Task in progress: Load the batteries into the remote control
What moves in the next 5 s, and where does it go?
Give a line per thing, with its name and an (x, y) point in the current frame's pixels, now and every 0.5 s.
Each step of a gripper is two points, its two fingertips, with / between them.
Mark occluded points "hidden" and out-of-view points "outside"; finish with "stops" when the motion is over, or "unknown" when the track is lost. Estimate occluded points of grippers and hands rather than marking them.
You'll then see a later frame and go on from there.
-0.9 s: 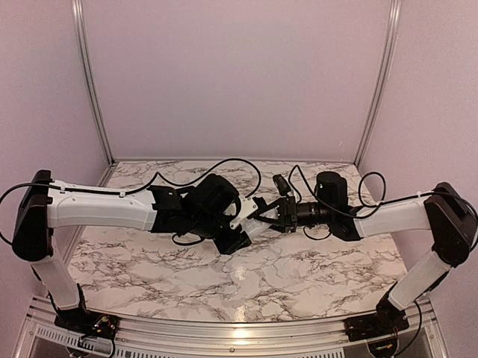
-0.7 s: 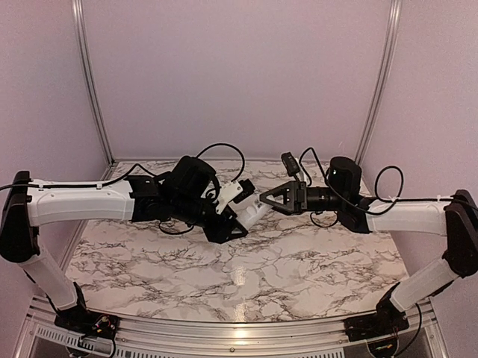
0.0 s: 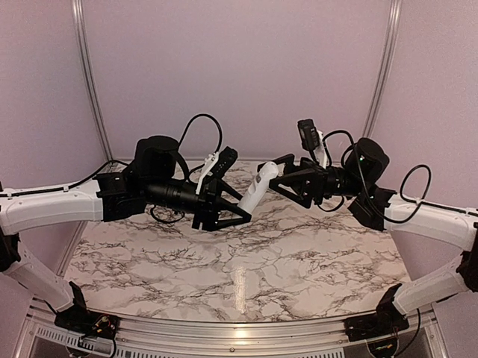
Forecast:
white remote control: (255, 192) (254, 193) (251, 196) (242, 199) (243, 235) (248, 247) (249, 245) (249, 245) (249, 245) (249, 245) (243, 249)
robot's left gripper: (249, 205)/(250, 218) (248, 207)/(250, 218) (222, 180)/(234, 204) (170, 171)/(195, 173) (164, 179)/(189, 179) (165, 187)/(191, 188) (165, 188)/(190, 189) (165, 189)/(190, 190) (165, 189)/(190, 190) (165, 194)/(191, 195) (166, 196)/(192, 196)
robot's right gripper: (269, 184)/(259, 170) (254, 183)/(249, 176) (253, 179)/(249, 175) (232, 192)/(239, 190) (228, 235)/(237, 228) (233, 244)/(242, 236) (234, 245)/(244, 235) (231, 242)/(248, 228) (256, 224)/(275, 212) (269, 241)/(288, 227) (257, 256)/(275, 239)

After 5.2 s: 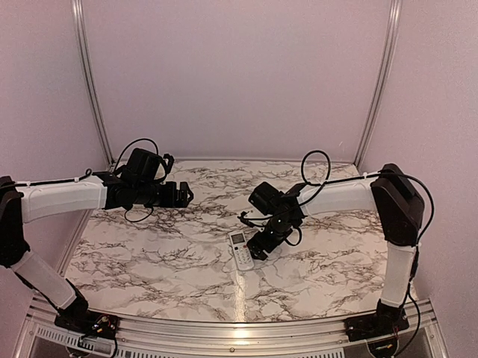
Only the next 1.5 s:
robot's left gripper: (167, 197)/(193, 196) (168, 198)/(193, 197) (168, 196)/(194, 197) (181, 253)/(205, 266)
robot's right gripper: (253, 258)/(272, 241) (245, 262)/(264, 245) (250, 240)/(271, 224) (266, 244)/(287, 230)

